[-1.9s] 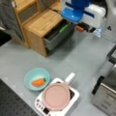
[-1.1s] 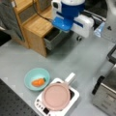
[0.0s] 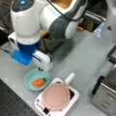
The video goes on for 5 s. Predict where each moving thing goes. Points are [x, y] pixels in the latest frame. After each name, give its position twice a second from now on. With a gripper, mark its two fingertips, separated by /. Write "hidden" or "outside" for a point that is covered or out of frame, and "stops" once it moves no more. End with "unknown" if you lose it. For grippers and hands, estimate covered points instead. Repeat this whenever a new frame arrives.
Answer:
gripper: [28, 59]/[41, 68] [27, 66]/[40, 75] [29, 70]/[42, 78] [29, 69]/[41, 78] [30, 70]/[42, 78] [31, 71]/[43, 79] [33, 74]/[45, 82] [32, 75]/[43, 83] [32, 76]/[44, 85] [32, 76]/[44, 84] [36, 78]/[45, 83]

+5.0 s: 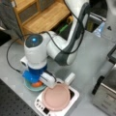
orange toy carrot: [38, 83] [38, 83] [38, 83] [37, 82] [37, 84] [42, 89] [47, 93] [50, 96] [52, 98] [53, 98] [53, 98]
gripper: [36, 78]/[45, 83] [39, 79]/[43, 82] [39, 79]/[44, 82] [38, 77]/[43, 80] [38, 78]/[43, 81] [44, 84]/[49, 87] [50, 88]/[55, 92] [52, 89]/[57, 93] [53, 91]/[59, 95] [49, 88]/[61, 96] [46, 86]/[59, 95]

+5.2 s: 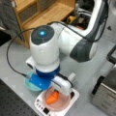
gray fabric drawer: [57, 33] [57, 33] [57, 33] [57, 33] [57, 33] [57, 33] [57, 33] [57, 33] [59, 34] [63, 36] [65, 36]
green toy vegetable: hidden [64, 29] hidden hidden [64, 29] [64, 29] [64, 29] [64, 29] [65, 30] [69, 32] [72, 34]
gripper: [45, 81]/[59, 91] [47, 61]/[62, 71] [48, 42]/[62, 51] [53, 29]/[67, 36] [58, 18]/[72, 23] [62, 20]/[75, 24] [64, 27]/[76, 31] [65, 29]/[77, 34] [67, 31]/[79, 36] [72, 33]/[85, 39] [74, 34]/[87, 41]

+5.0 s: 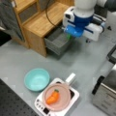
gripper: [74, 34]/[87, 41] [71, 32]/[84, 39] [67, 29]/[79, 35] [67, 29]/[79, 35] [67, 29]/[79, 35] [67, 29]/[79, 35] [67, 29]/[79, 35] [67, 29]/[79, 35] [66, 29]/[79, 35] [66, 28]/[78, 34] [66, 28]/[79, 34]

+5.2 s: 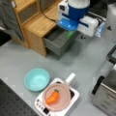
gripper: [69, 30]/[82, 37] [69, 39]/[82, 47] [60, 46]/[74, 54] [50, 57]/[63, 66] [44, 70]/[55, 81] [47, 73]/[59, 83] [52, 79]/[64, 89] [52, 82]/[64, 92] [49, 86]/[62, 96] [49, 89]/[62, 99] [49, 89]/[63, 99]

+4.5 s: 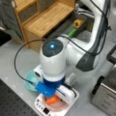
orange toy carrot: [53, 98] [53, 98] [52, 98] [52, 98] [51, 98] [50, 98] [50, 95] [51, 91] [52, 83] [54, 75] [56, 64]
gripper: [49, 89]/[62, 99] [49, 89]/[63, 99] [49, 89]/[62, 99] [49, 89]/[62, 99] [49, 90]/[62, 100] [52, 93]/[57, 98] [51, 93]/[57, 97] [52, 86]/[58, 90] [51, 78]/[59, 80] [51, 72]/[59, 71] [51, 65]/[58, 61]

